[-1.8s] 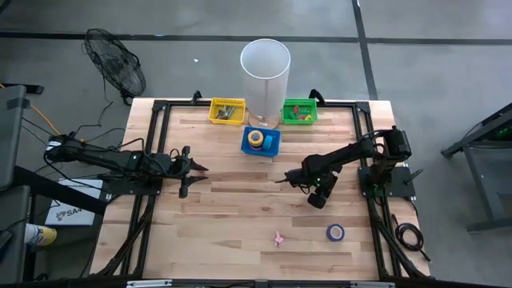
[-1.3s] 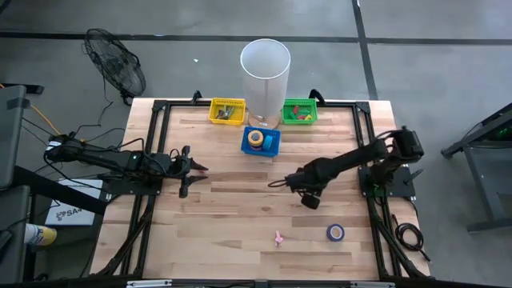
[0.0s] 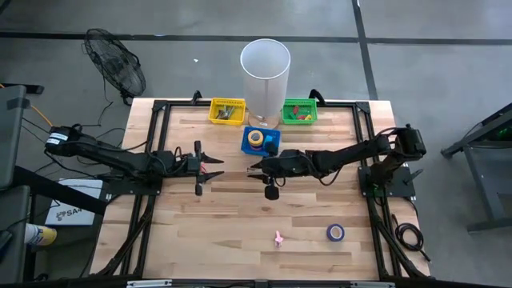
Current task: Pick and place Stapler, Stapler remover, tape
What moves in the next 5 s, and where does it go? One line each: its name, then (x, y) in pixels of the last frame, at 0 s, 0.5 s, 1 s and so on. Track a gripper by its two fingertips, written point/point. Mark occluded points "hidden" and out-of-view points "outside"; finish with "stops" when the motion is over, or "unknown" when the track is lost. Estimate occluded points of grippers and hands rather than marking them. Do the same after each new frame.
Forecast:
small silver metal item: (250, 170) (249, 170) (249, 170) (249, 170) (248, 169) (238, 152) hidden hidden hidden (230, 110) (230, 109)
robot's left gripper: (224, 163)/(224, 171) (245, 163)/(245, 178) (251, 165)/(251, 179) (251, 171)/(251, 175) (251, 170)/(251, 174) (244, 153)/(246, 157) (228, 120)/(230, 122) (223, 109)/(226, 111) (221, 106)/(226, 108) (220, 104)/(227, 108) (230, 110)/(236, 116)
robot's right gripper: (248, 176)/(248, 170) (246, 176)/(246, 171) (247, 176)/(247, 171) (247, 176)/(246, 171) (247, 177)/(247, 168) (254, 174)/(256, 163) (265, 168)/(269, 158) (266, 168)/(270, 158) (266, 168)/(270, 159) (266, 169)/(270, 159) (269, 181)/(273, 171)

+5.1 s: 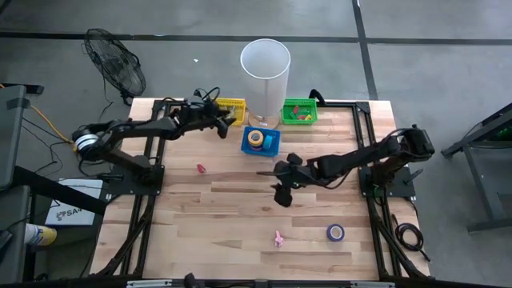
robot's left gripper: (231, 112)/(236, 119) (234, 139)/(236, 147) (236, 156)/(238, 168) (226, 168)/(227, 180) (221, 185)/(219, 198) stops
robot's right gripper: (271, 187)/(274, 177) (280, 203)/(283, 194) (279, 221)/(284, 215) (276, 223)/(284, 217) (274, 234)/(283, 227) (275, 238)/(284, 232) (274, 244)/(282, 237) (276, 244)/(282, 239) (274, 245)/(278, 241) (263, 234)/(265, 230) (247, 211)/(248, 206)

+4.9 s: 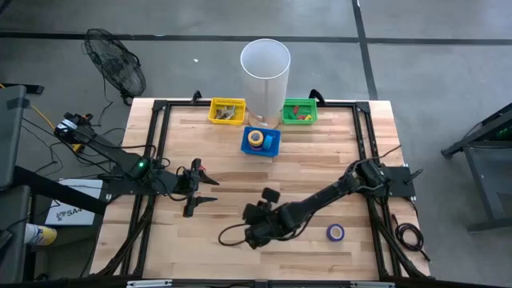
light pink staple remover: hidden hidden hidden hidden (218, 186) (219, 186) (220, 186) (220, 184) (220, 168) (220, 148) (218, 130)
robot's left gripper: (219, 185)/(218, 198) (220, 184)/(218, 197) (221, 179)/(220, 193) (221, 179)/(220, 193) (221, 179)/(220, 192) (221, 179)/(220, 191) (221, 184)/(221, 187) (221, 186)/(221, 188) (222, 174)/(222, 176) (224, 135)/(225, 136) (221, 112)/(222, 112)
robot's right gripper: (252, 214)/(253, 209) (238, 203)/(239, 198) (229, 195)/(228, 190) (224, 189)/(223, 184) (222, 189)/(221, 184) (222, 190)/(221, 184) (222, 189)/(221, 184) (223, 190)/(222, 181) (233, 174)/(235, 160) (262, 155)/(268, 144) (269, 154)/(276, 143)

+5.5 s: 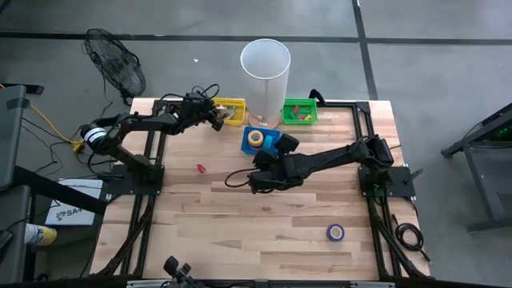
small red stapler: (201, 168) (201, 168) (201, 168) (201, 168) (201, 168) (201, 168) hidden hidden (246, 158) (246, 158) hidden
robot's left gripper: (217, 107)/(219, 109) (216, 112)/(222, 119) (213, 140)/(215, 149) (202, 148)/(201, 158) (200, 154)/(196, 164) (201, 159)/(195, 167) (202, 163)/(197, 169) (200, 167)/(199, 168) (201, 164)/(198, 169) (227, 161)/(223, 169) (243, 163)/(240, 170)
robot's right gripper: (268, 155)/(275, 144) (269, 156)/(276, 145) (271, 163)/(277, 151) (281, 177)/(284, 165) (287, 185)/(289, 173) (287, 188)/(290, 176) stops

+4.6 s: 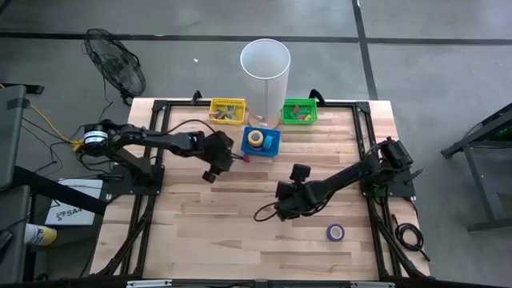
small red stapler: (246, 158) hidden hidden hidden hidden hidden hidden (243, 164) (244, 165) (246, 172) (249, 179)
robot's left gripper: (232, 162)/(228, 170) (244, 163)/(240, 170) (251, 158)/(247, 165) (249, 154)/(246, 161) (246, 159)/(243, 167) (245, 161)/(243, 169) (245, 160)/(244, 168) (245, 161)/(245, 169) (245, 163)/(245, 169) (246, 170)/(245, 173) (248, 181)/(247, 184)
robot's right gripper: (287, 189)/(290, 177) (287, 191)/(290, 179) (286, 191)/(289, 179) (286, 191)/(289, 179) (286, 192)/(289, 180) (286, 193)/(289, 181) (285, 193)/(288, 181) (285, 193)/(288, 181) (285, 193)/(288, 181) (285, 194)/(288, 182) (268, 201)/(271, 188)

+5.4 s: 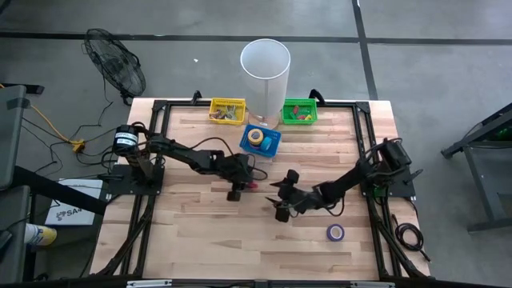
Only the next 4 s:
small red stapler: (251, 185) (256, 183) (256, 183) (257, 183) (257, 183) (257, 183) (259, 182) (265, 180) (271, 178)
robot's right gripper: (266, 198)/(269, 186) (260, 194)/(264, 182) (257, 189)/(259, 179) (257, 188)/(259, 181) (257, 188)/(259, 182) (258, 186)/(258, 183) (258, 186)/(258, 184) (258, 187)/(258, 185) (263, 183)/(264, 181)

